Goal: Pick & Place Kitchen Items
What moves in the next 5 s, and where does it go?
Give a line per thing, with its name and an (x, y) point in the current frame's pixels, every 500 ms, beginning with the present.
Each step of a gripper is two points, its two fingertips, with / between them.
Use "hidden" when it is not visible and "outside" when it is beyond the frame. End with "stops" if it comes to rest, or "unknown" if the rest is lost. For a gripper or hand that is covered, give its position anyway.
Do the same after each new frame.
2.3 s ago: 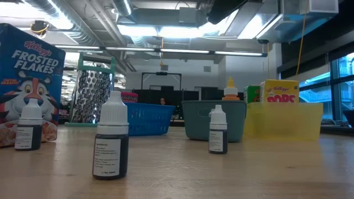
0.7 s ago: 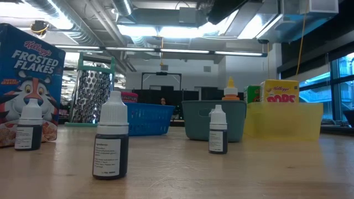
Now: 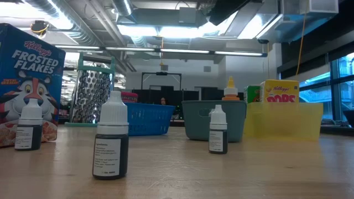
robot's right gripper: (213, 23)/(214, 24) (213, 23)/(215, 24) (215, 21)/(216, 22) (215, 21)/(216, 22) (215, 21)/(217, 22) (216, 20)/(217, 21) (215, 19)/(216, 21) (215, 18)/(216, 20) (215, 18)/(216, 20) (213, 19)/(214, 21) (191, 23)/(196, 24)

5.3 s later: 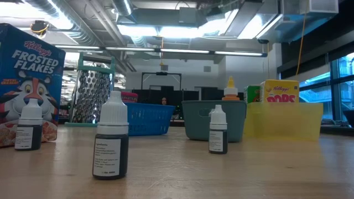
red Froot Loops cereal box: hidden hidden (33, 4) (56, 4) (79, 4) (102, 3) stops
robot's left gripper: outside (2, 5)/outside outside outside outside outside stops

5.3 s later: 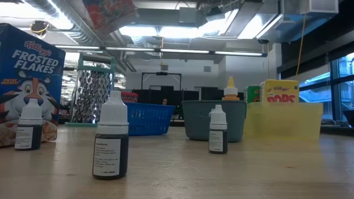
red Froot Loops cereal box: (106, 3) (111, 2) (113, 2) (115, 2) (116, 2) (116, 2) (119, 2) (138, 4) (157, 5) (184, 7) (245, 10)

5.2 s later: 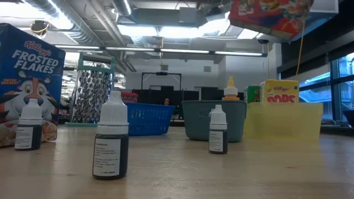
red Froot Loops cereal box: (270, 11) (297, 6) (324, 0) (331, 30) (290, 60) (285, 68) (280, 76) (279, 87) (278, 96) stops
robot's right gripper: outside/(248, 2) outside outside (321, 12)/(315, 24) (282, 39)/(278, 45) (279, 52)/(275, 59) (275, 57)/(271, 63) (272, 66)/(269, 69) (274, 76)/(271, 78) (274, 79)/(272, 81) (275, 79)/(272, 81)

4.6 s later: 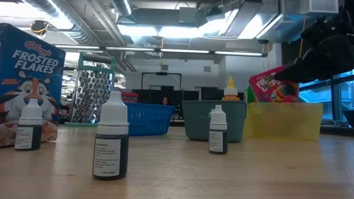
red Froot Loops cereal box: (278, 99) (278, 99) (278, 102) (278, 104) (278, 107) (280, 107) (283, 107) stops
robot's left gripper: outside outside outside outside outside outside outside outside outside (120, 3)/outside (120, 3)/outside
robot's right gripper: (275, 79)/(272, 81) (274, 79)/(272, 81) (272, 80)/(271, 82) (273, 80)/(270, 82) (273, 79)/(270, 81) (269, 65)/(266, 68) (269, 21)/(263, 33) outside outside outside outside

